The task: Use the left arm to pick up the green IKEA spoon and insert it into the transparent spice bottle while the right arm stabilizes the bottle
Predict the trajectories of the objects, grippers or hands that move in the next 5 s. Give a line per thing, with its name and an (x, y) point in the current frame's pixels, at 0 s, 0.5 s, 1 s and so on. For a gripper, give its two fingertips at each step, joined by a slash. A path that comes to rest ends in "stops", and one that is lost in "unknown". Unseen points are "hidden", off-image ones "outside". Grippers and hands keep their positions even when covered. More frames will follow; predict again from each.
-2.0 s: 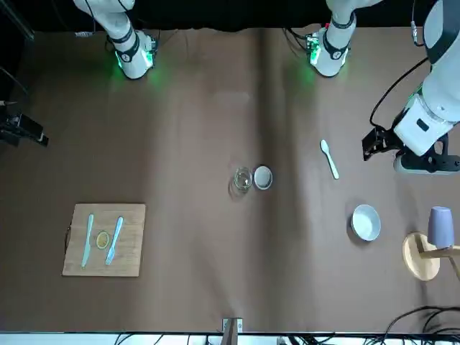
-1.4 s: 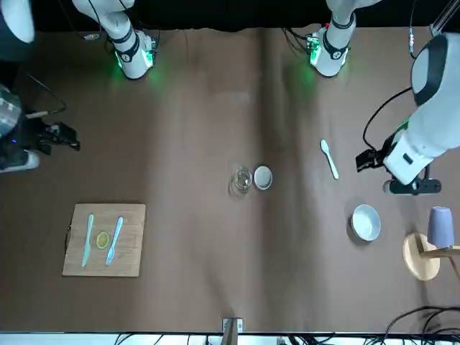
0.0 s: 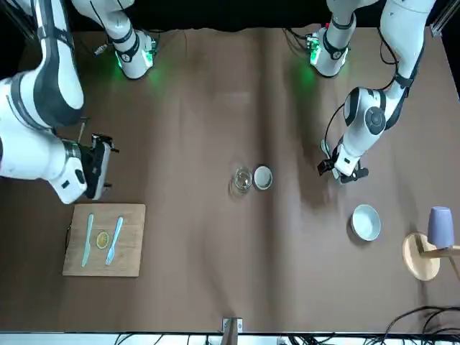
pale green plastic spoon: (329, 159) (329, 159) (329, 159) (329, 159) (328, 162) (328, 172) (328, 181) (315, 183) (313, 181) (313, 184) (311, 187)
left gripper: (119, 151)/(111, 185) (146, 154)/(148, 187) (178, 163)/(183, 193) (206, 168)/(210, 196) (220, 167)/(221, 194) (226, 168)/(226, 196) (231, 170)/(231, 197) (234, 170)/(234, 197) (235, 170)/(234, 197) (236, 170)/(236, 197) (238, 170)/(238, 196)
right gripper: (321, 171)/(338, 175) (321, 171)/(337, 174) (324, 172)/(338, 173) (327, 173)/(337, 171) (330, 175)/(335, 174) (329, 183)/(335, 182) (328, 192)/(334, 190) (314, 193)/(320, 192) (311, 191)/(316, 191) (310, 193)/(316, 193) (307, 193)/(312, 195)

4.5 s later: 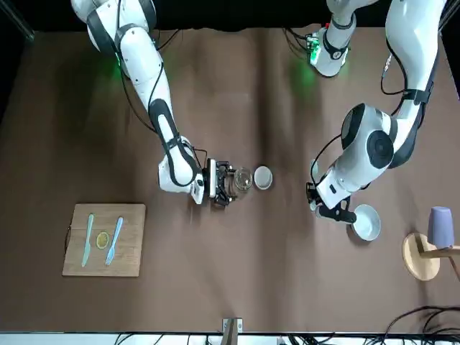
pale green plastic spoon: (313, 184) (311, 187) (308, 193) (306, 197) (291, 193) (281, 186) (271, 179) (262, 172) (254, 168) (248, 168) (245, 171)
right gripper: (310, 193)/(316, 193) (306, 193)/(312, 195) (305, 199)/(310, 201) (301, 203)/(305, 206) (284, 199)/(287, 206) (275, 187)/(276, 194) (265, 176)/(265, 183) (257, 167)/(255, 174) (249, 161)/(248, 168) (245, 161)/(243, 168) (244, 163)/(242, 170)

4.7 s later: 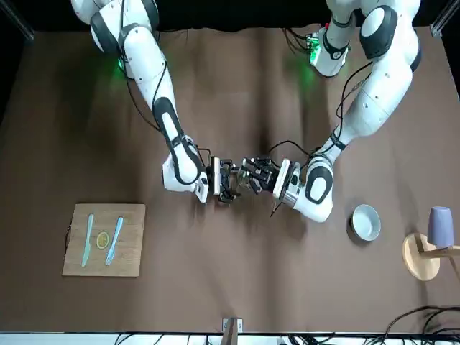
pale green plastic spoon: (246, 170) (245, 172) (243, 176) (241, 180) (240, 183) stops
left gripper: (241, 169)/(240, 194) (241, 169)/(240, 194) (239, 170)/(239, 196) (238, 170)/(238, 197) (233, 172)/(233, 200) (208, 177)/(209, 206) (183, 182)/(184, 211) (158, 183)/(159, 206) (133, 183)/(133, 198) (107, 182)/(106, 188) (80, 161)/(79, 168)
right gripper: (244, 162)/(242, 170) (243, 164)/(242, 171) (256, 163)/(255, 179) (272, 161)/(273, 189) (289, 160)/(291, 195) (314, 161)/(316, 184) (338, 162)/(341, 173) (352, 157)/(354, 165) (362, 150)/(364, 158) (371, 144)/(373, 151) (370, 147)/(372, 154)

